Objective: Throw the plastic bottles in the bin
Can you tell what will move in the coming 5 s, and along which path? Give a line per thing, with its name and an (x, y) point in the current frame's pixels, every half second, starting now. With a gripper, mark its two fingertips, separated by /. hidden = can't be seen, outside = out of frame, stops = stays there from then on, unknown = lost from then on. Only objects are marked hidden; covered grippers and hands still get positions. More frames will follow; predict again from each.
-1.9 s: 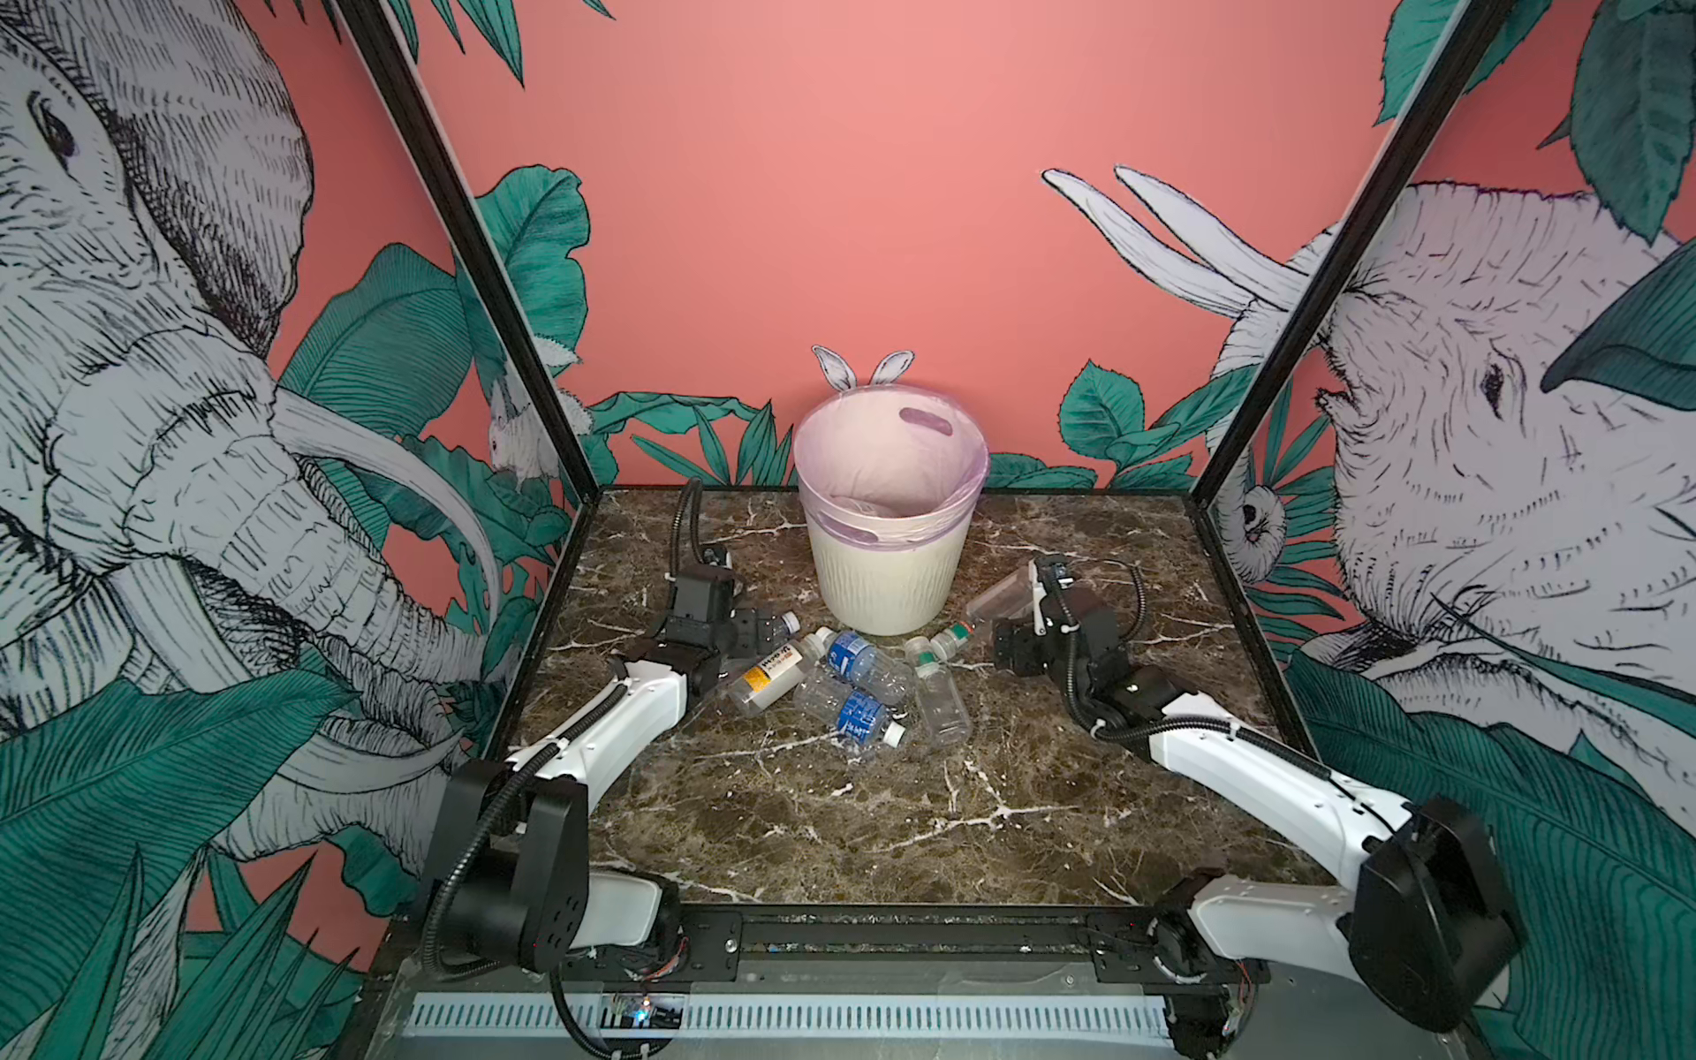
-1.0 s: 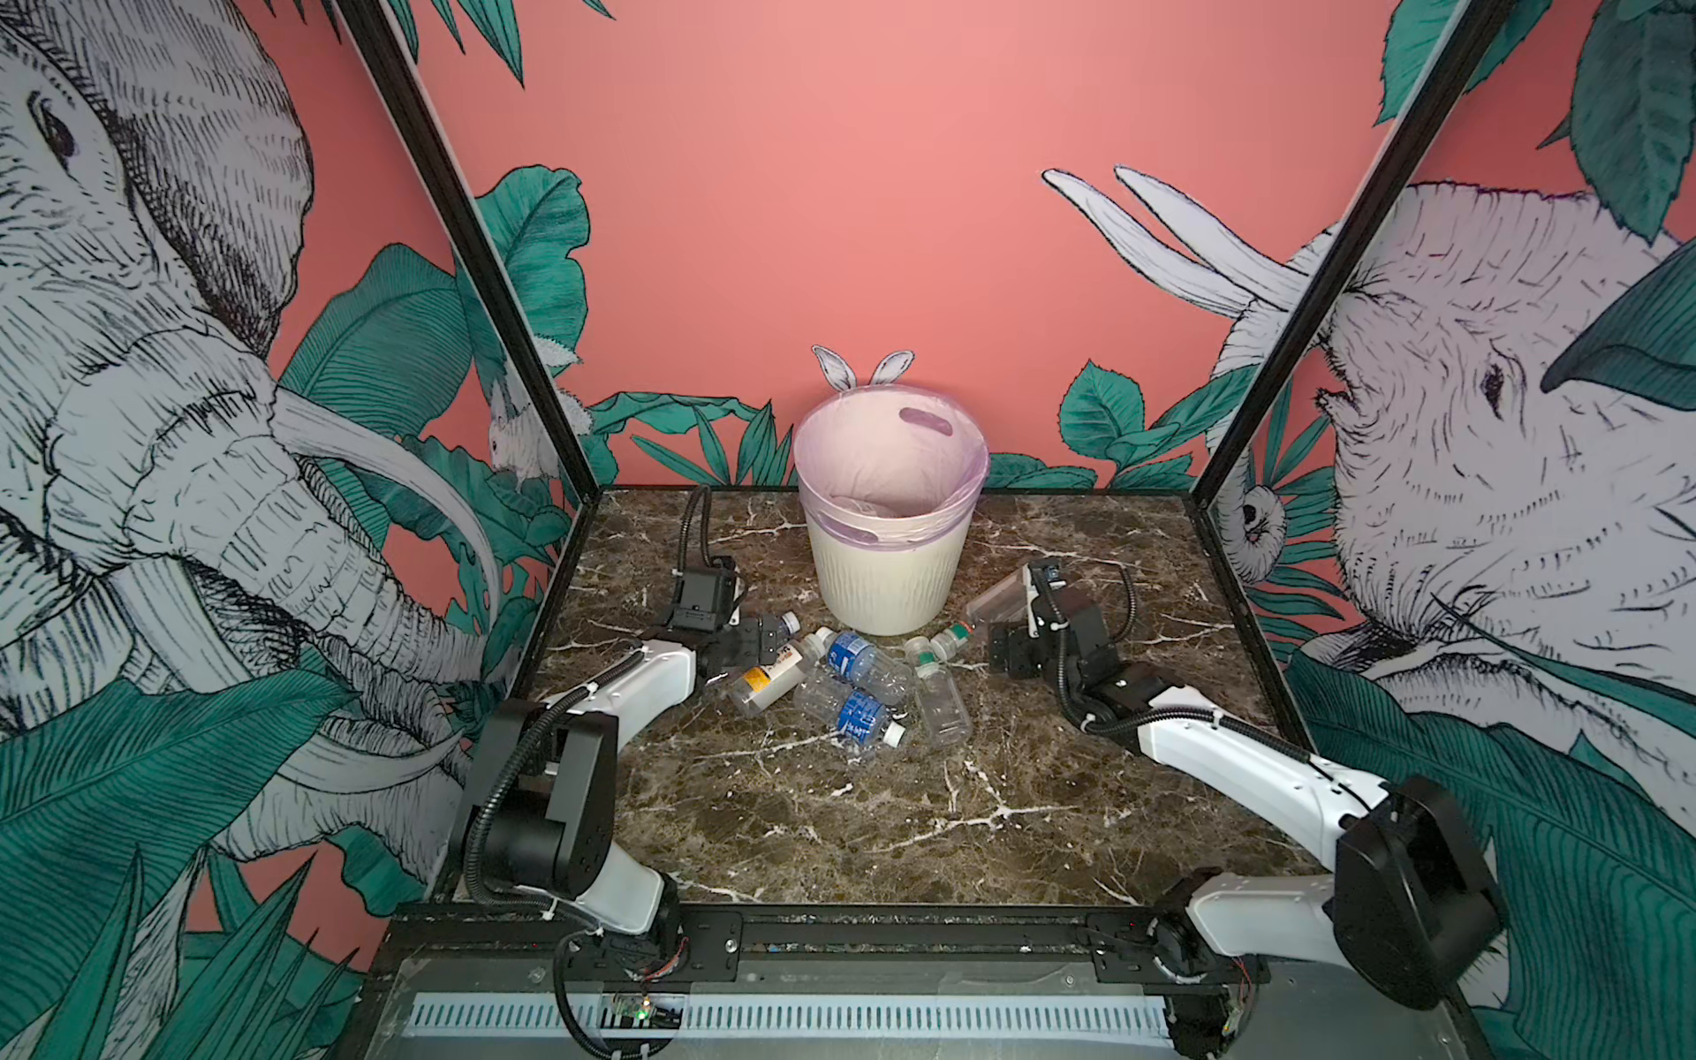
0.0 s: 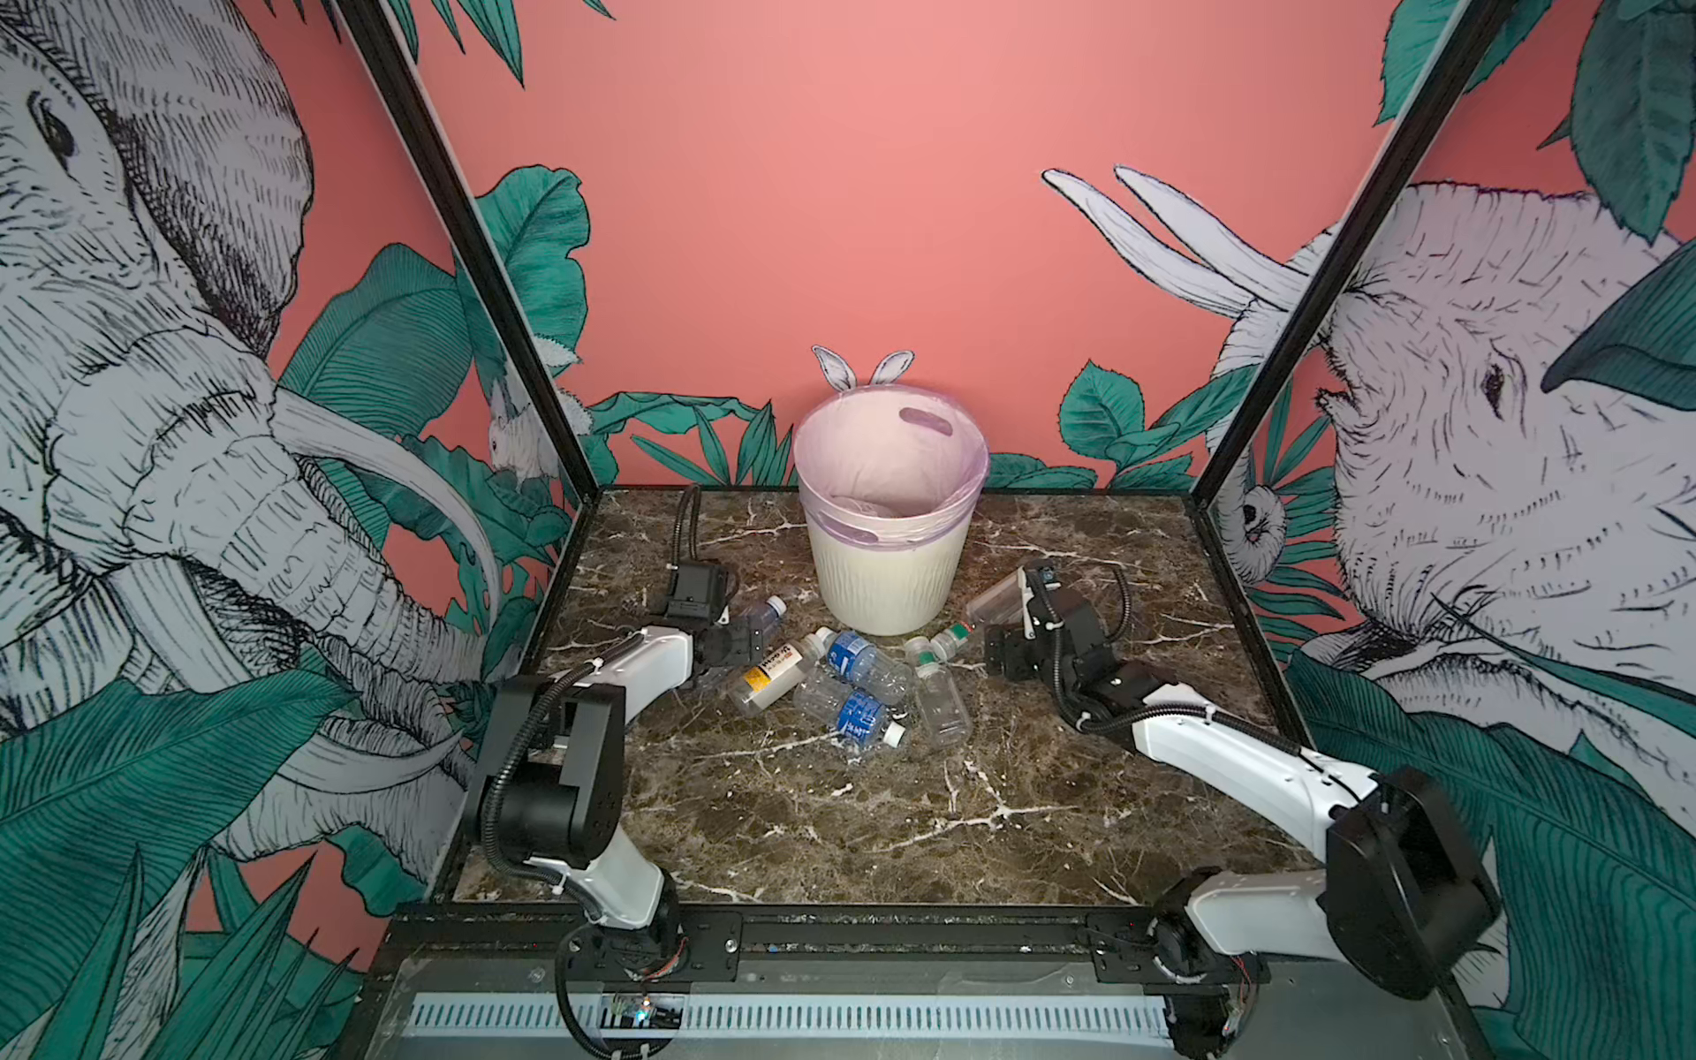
clear bottle with white cap: (739, 641) (736, 641) (734, 641) (730, 641) (727, 643) (721, 637) (722, 631) (749, 631) (747, 635) (745, 639) (830, 487)
left gripper: (750, 657)/(750, 625) (753, 650)/(741, 622) (755, 643)/(733, 620) (757, 641)/(727, 622) (756, 641)/(722, 625) (738, 644)/(710, 627) (730, 651)/(707, 632) (765, 667)/(736, 649) (763, 661)/(732, 651) (760, 655)/(729, 652) (848, 477)/(818, 472)

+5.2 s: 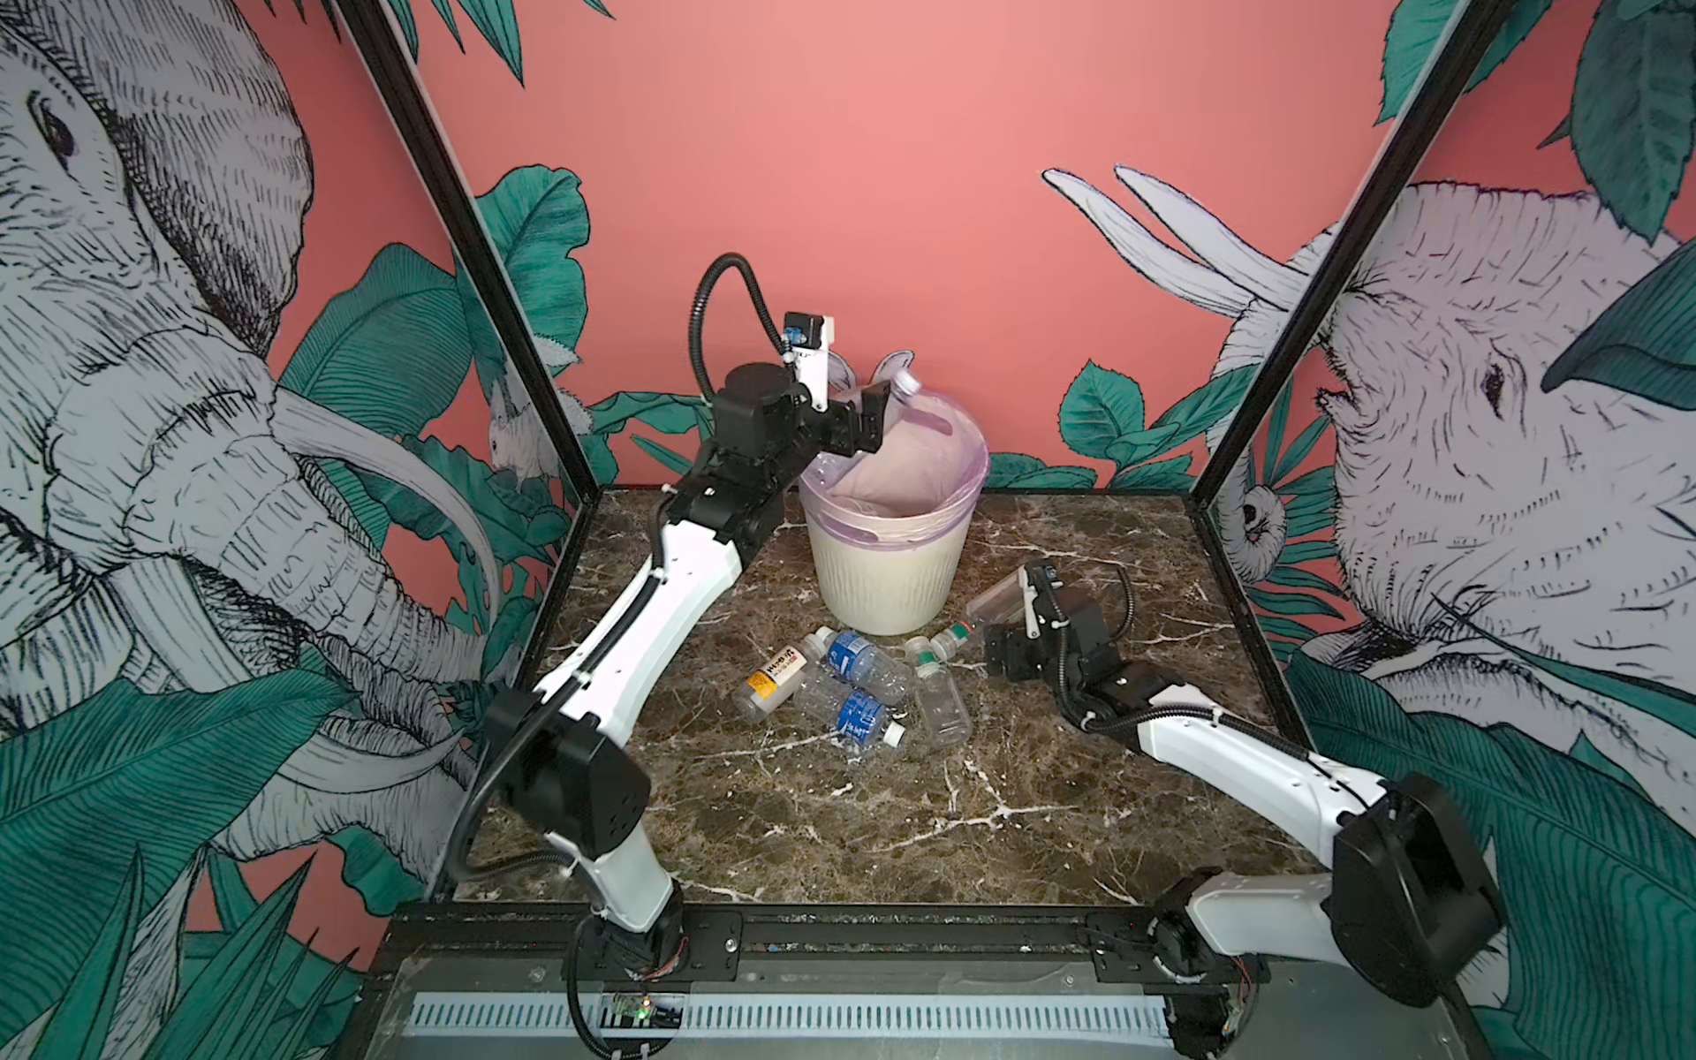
clear bottle with white cap: (864, 427) (875, 453) (886, 480) (893, 496) stops
bottle with white and red label: (988, 612) (988, 612) (988, 612) (988, 612) (988, 612) (990, 613) (995, 616) (1015, 641) stops
left gripper: (882, 405)/(853, 400) (855, 476)/(834, 460) (827, 546)/(815, 520) (809, 606)/(803, 574) (805, 651)/(803, 618) (803, 678)/(803, 643) stops
right gripper: (988, 670)/(986, 628) (983, 664)/(981, 623) (978, 658)/(976, 618) (978, 650)/(972, 612) (984, 638)/(971, 606) (993, 632)/(973, 603) (1003, 635)/(980, 608) (1026, 652)/(996, 631) (1034, 639)/(1002, 623) (1034, 652)/(999, 639) (1034, 654)/(998, 641)

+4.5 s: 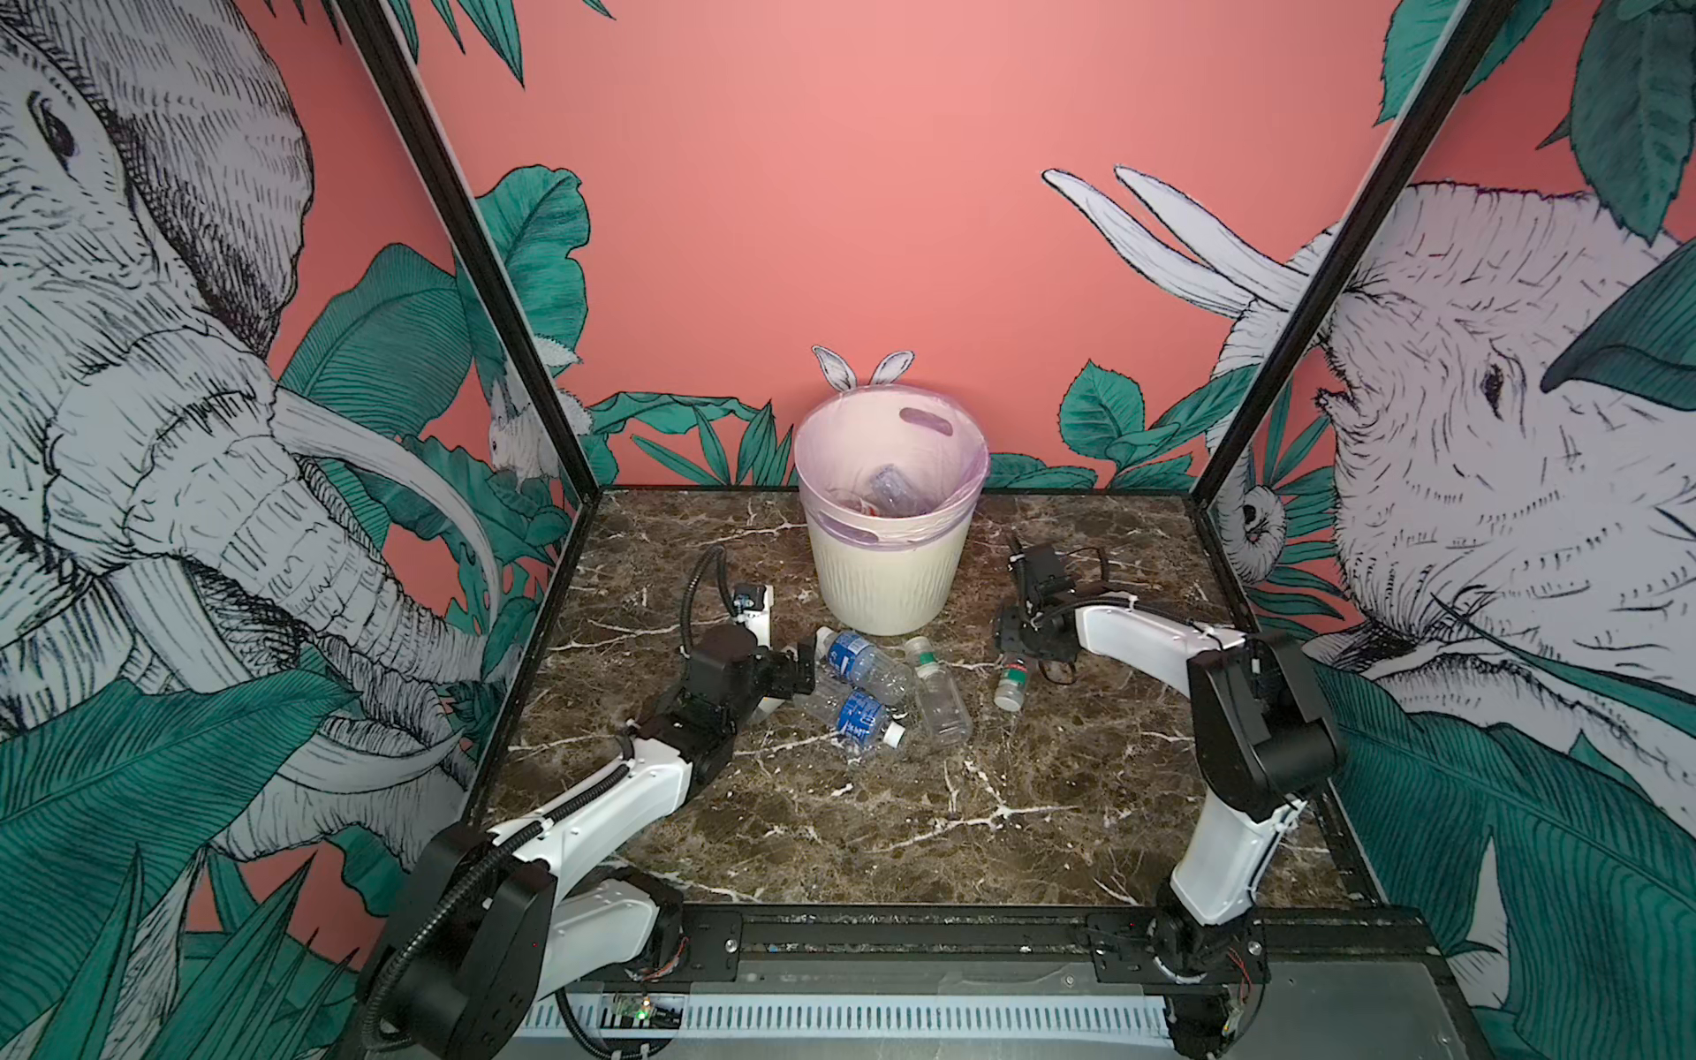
bottle with white and red label: (1020, 649) (1020, 650) (1020, 652) (1016, 656) (1012, 664) (1013, 674) (1016, 666) (999, 556) (907, 373) (869, 461) (869, 460)
right gripper: (1034, 652)/(999, 639) (1034, 654)/(998, 641) (1034, 657)/(997, 643) (1030, 671)/(996, 659) (1030, 690)/(999, 679) (1034, 706)/(1003, 696) (1036, 699)/(1004, 690) (1014, 589)/(982, 579) (929, 395)/(900, 380) (951, 474)/(946, 424) (970, 554)/(966, 508)

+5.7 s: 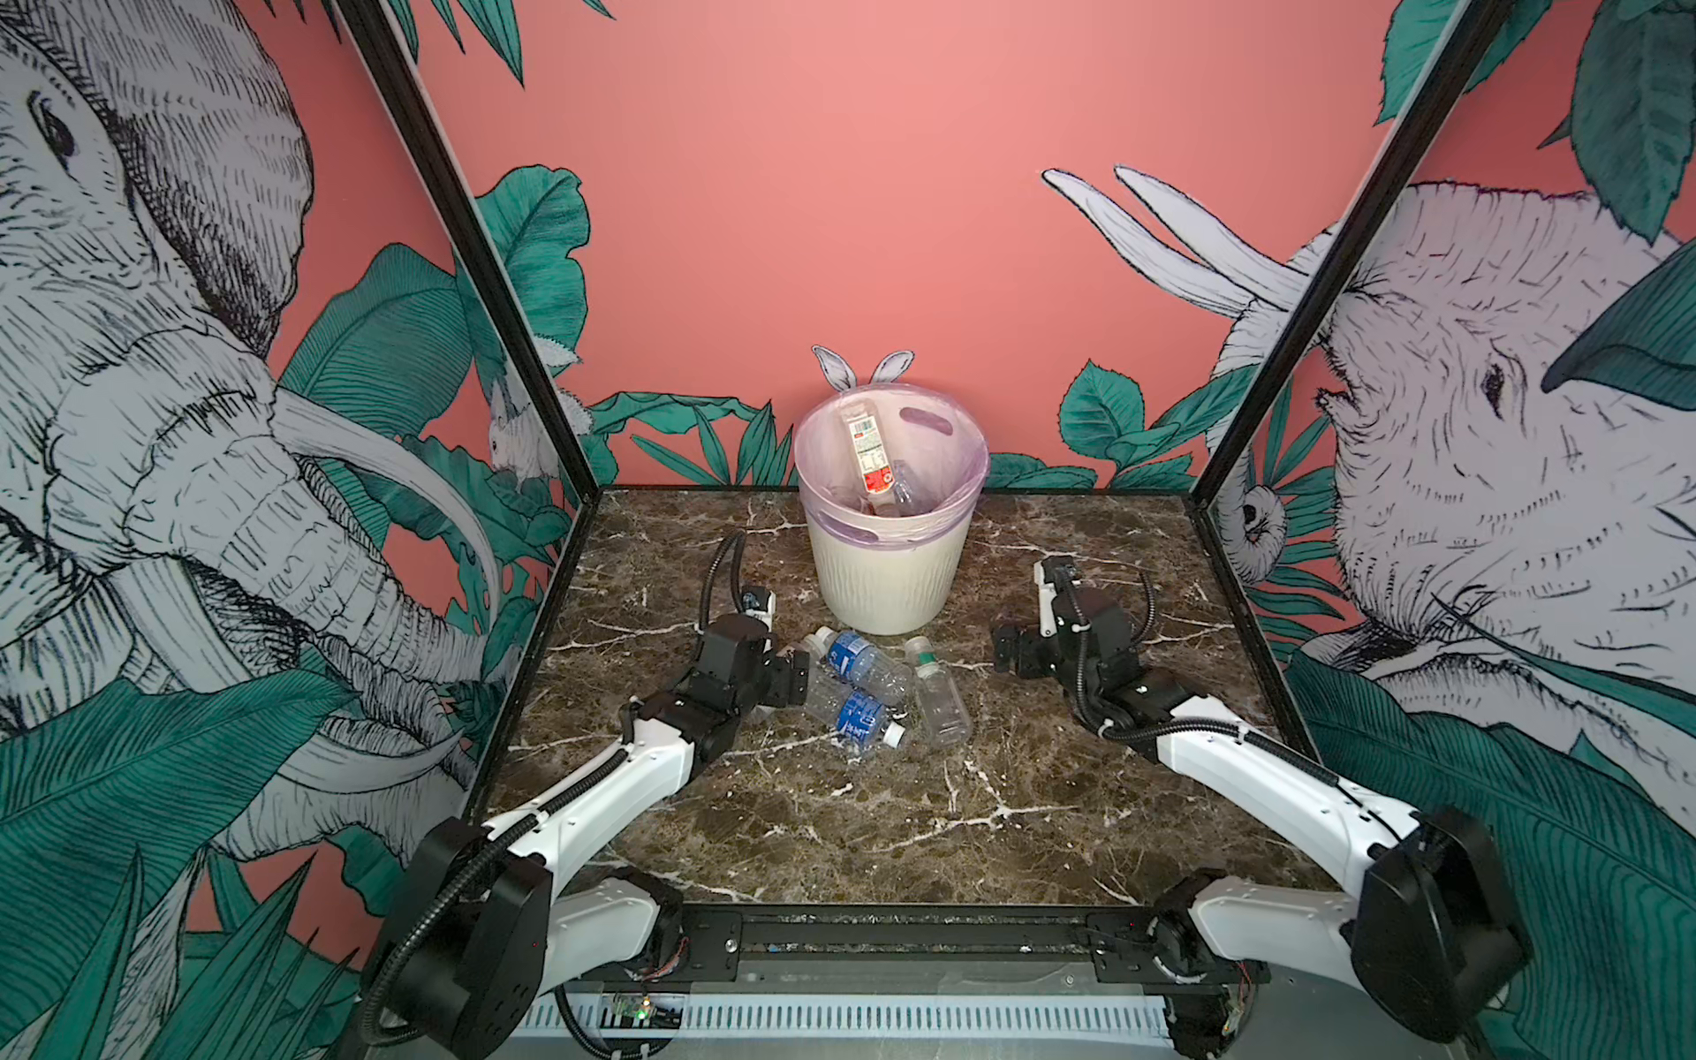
left gripper: (806, 697)/(806, 657) (808, 700)/(811, 660) (807, 696)/(808, 656) (806, 692)/(806, 653) (795, 690)/(788, 652) (789, 690)/(775, 654) (787, 692)/(768, 658) (785, 694)/(762, 662) (778, 686)/(750, 662) (776, 686)/(745, 671) (775, 693)/(741, 684)

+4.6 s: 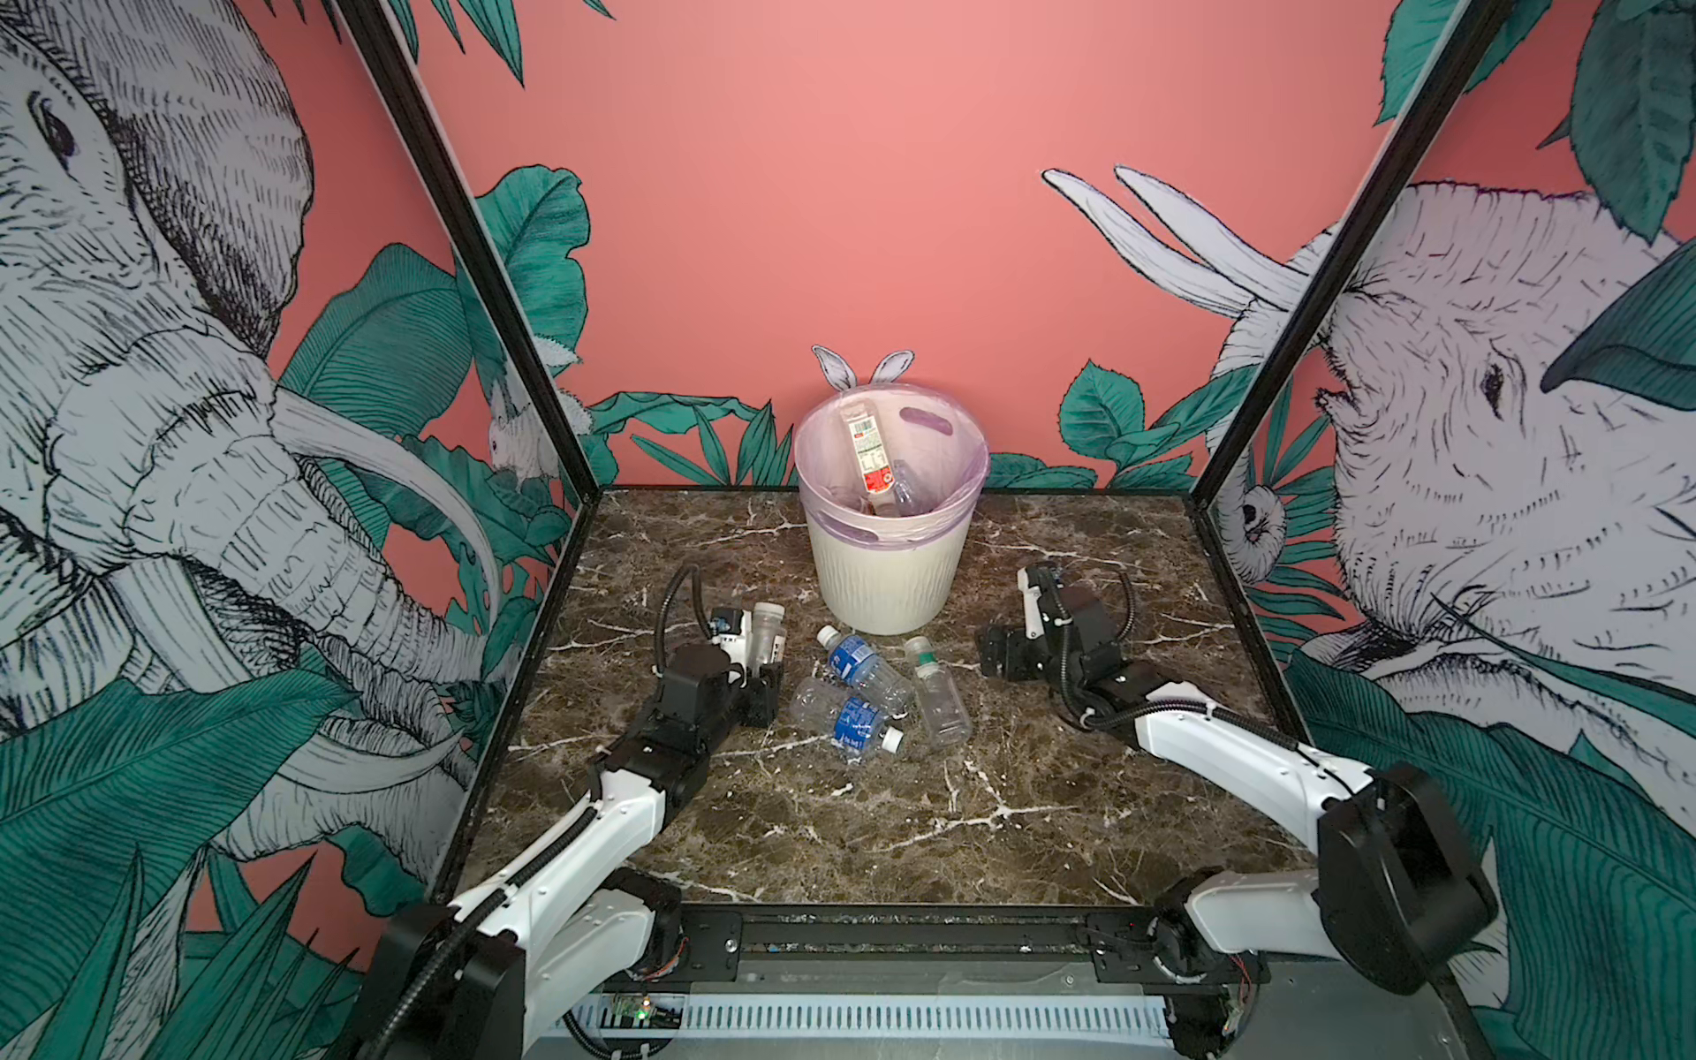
orange-label bottle: (760, 657) (756, 670) (753, 650) (844, 436) (871, 467) (869, 492) stops
left gripper: (776, 686)/(745, 673) (774, 695)/(740, 686) (774, 672)/(737, 666) (867, 457)/(828, 454) (897, 458)/(897, 426) (862, 535)/(870, 494) (828, 611)/(835, 566) (820, 672)/(826, 628) (819, 707)/(826, 665) stops
right gripper: (980, 668)/(978, 628) (976, 670)/(973, 630) (975, 670)/(972, 631) (975, 670)/(972, 631) (973, 668)/(970, 631) (947, 678)/(938, 641) (922, 696)/(908, 659) (922, 718)/(906, 681) (928, 728)/(909, 689) stops

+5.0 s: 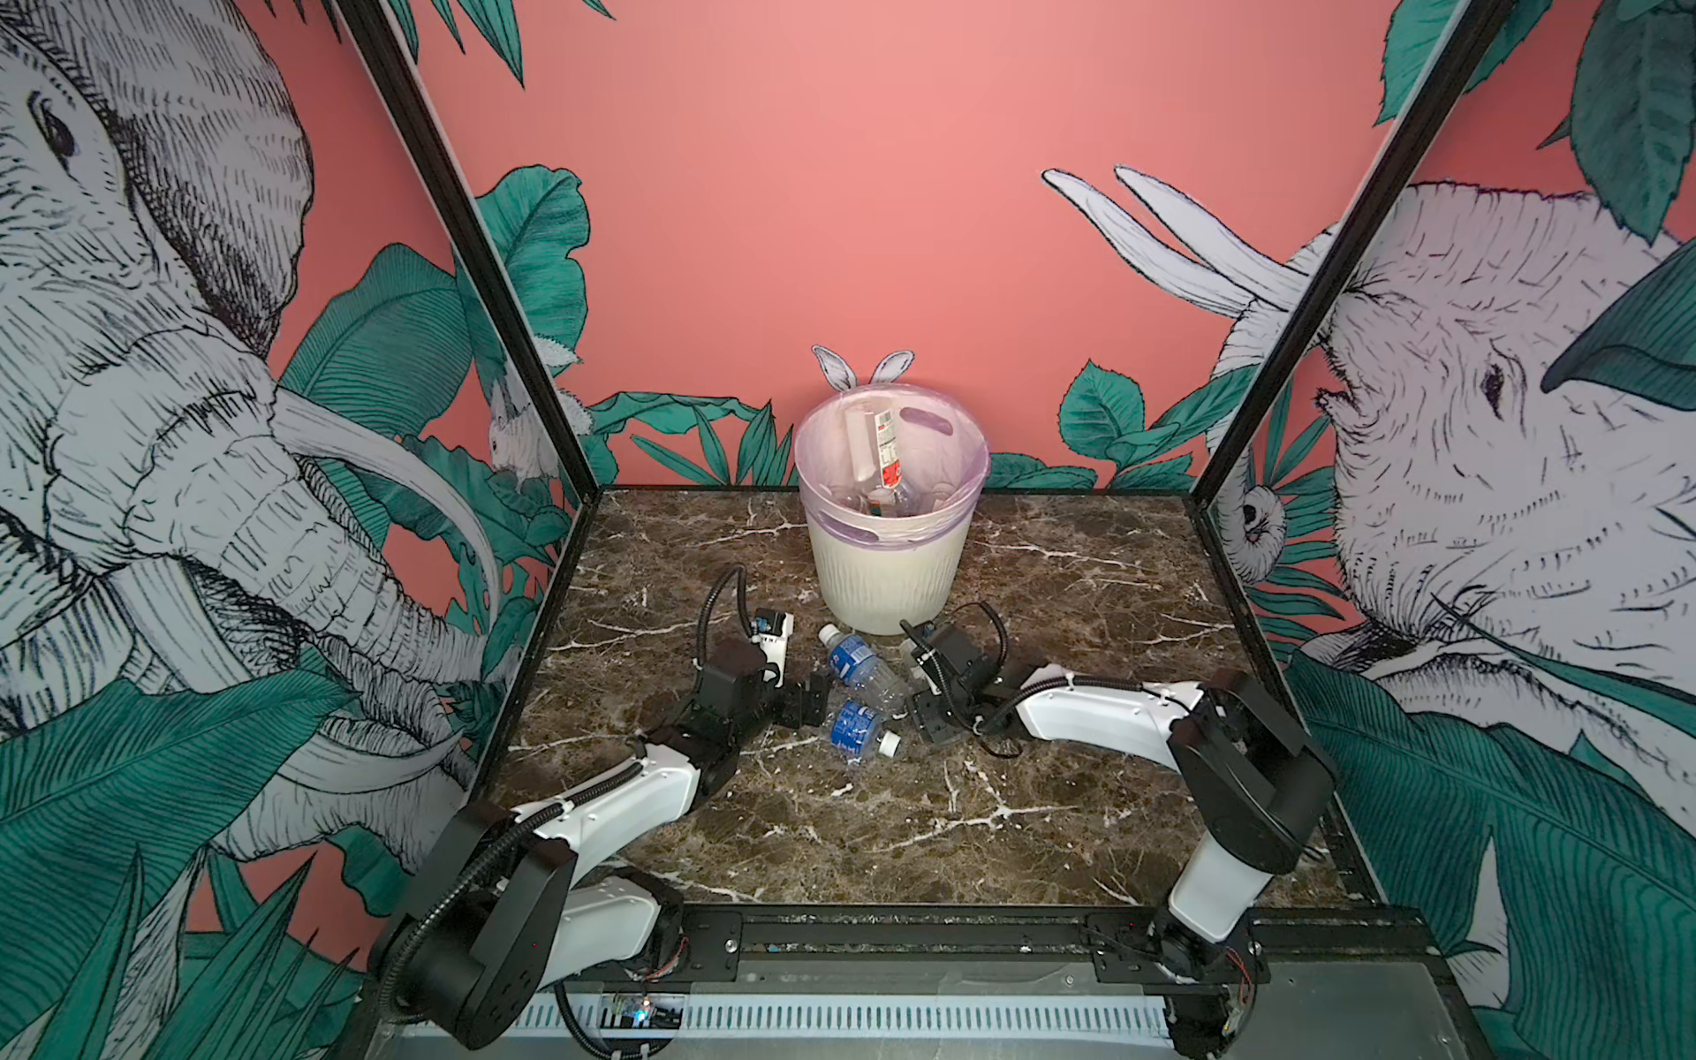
clear bottle with green neck band: (936, 694) (936, 697) (952, 687) (969, 678) (986, 668) (982, 587) (921, 500) (916, 492) stops
left gripper: (822, 718)/(830, 676) (822, 718)/(830, 676) (822, 718)/(830, 676) (822, 718)/(830, 676) (822, 718)/(830, 676) (822, 718)/(830, 676) (822, 718)/(830, 676) (822, 718)/(830, 676) (819, 716)/(824, 673) (814, 710)/(816, 668) (787, 699)/(785, 657)
right gripper: (941, 723)/(912, 697) (954, 713)/(922, 705) (971, 710)/(939, 706) (988, 708)/(956, 707) (1004, 705)/(972, 708) (998, 625)/(964, 625) (916, 497)/(905, 459) (942, 506)/(937, 453) (971, 628)/(958, 587) (920, 715)/(896, 678) (889, 742)/(863, 709)

